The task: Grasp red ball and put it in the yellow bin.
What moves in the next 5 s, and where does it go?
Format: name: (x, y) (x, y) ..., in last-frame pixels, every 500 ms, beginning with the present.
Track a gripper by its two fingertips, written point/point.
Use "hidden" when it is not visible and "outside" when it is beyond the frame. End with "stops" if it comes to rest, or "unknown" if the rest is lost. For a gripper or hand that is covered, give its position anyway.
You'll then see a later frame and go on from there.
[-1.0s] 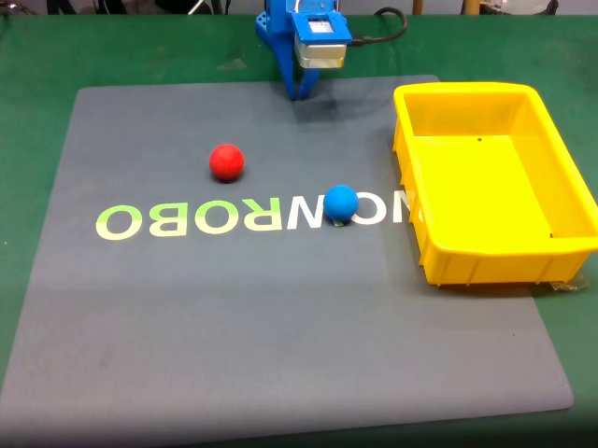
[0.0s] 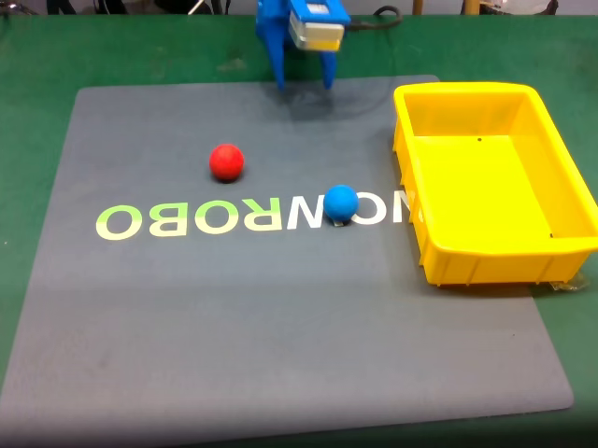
red ball: (226, 162) (226, 162) (226, 162) (226, 162) (226, 162) (225, 163) (217, 160) (279, 134) (438, 104) (502, 120) (500, 169)
blue gripper: (281, 89)/(328, 88) (232, 74)/(288, 81) (197, 111)/(253, 119) (195, 137)/(253, 144) (196, 160)/(253, 166) (206, 174)/(245, 177) (200, 173)/(233, 178) (260, 150)/(299, 153) (426, 124)/(460, 118) (497, 111)/(535, 97) (444, 99)/(497, 82)

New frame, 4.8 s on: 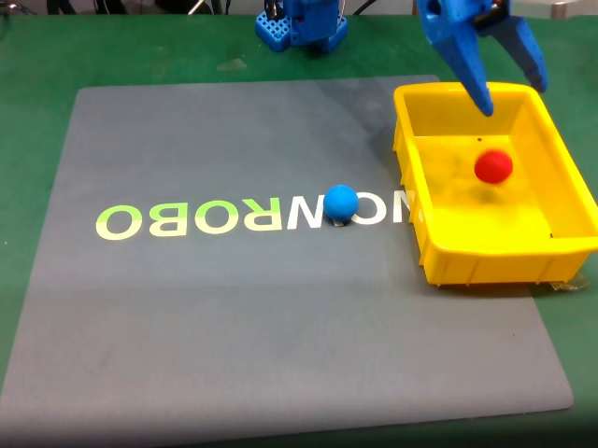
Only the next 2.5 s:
red ball: (493, 167) (511, 172) (517, 175) stops
blue gripper: (490, 115)/(543, 91) (375, 74)/(427, 67) (306, 75)/(331, 75) (283, 95)/(290, 94) (282, 100)/(290, 99) (288, 99)/(296, 98)

